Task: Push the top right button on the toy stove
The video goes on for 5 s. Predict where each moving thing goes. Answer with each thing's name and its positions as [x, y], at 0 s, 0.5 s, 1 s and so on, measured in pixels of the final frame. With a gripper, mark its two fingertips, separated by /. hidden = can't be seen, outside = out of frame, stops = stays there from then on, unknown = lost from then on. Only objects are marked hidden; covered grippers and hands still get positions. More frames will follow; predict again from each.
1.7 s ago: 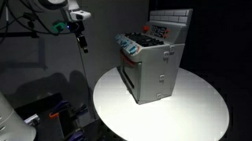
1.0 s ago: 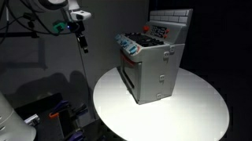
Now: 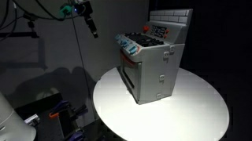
gripper: [96, 38]/[93, 33] [107, 31]/[105, 27] [115, 27]/[114, 24] [119, 24]/[118, 21] [118, 24]/[117, 21] [120, 23]/[119, 20] [126, 20]/[126, 18] [139, 25]/[138, 22] [152, 28]/[149, 24] [154, 28]/[151, 24] [155, 30]/[153, 26]

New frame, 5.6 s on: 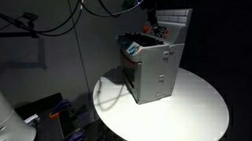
gripper: [158, 33]/[157, 29] [162, 34]/[161, 30] [165, 34]/[164, 30] [166, 35]/[165, 31] [166, 35]/[165, 31] [167, 35]/[166, 31] [163, 35]/[163, 32] [151, 28]/[153, 27] [143, 21]/[142, 19] [131, 16]/[129, 14] [121, 6]/[119, 6]

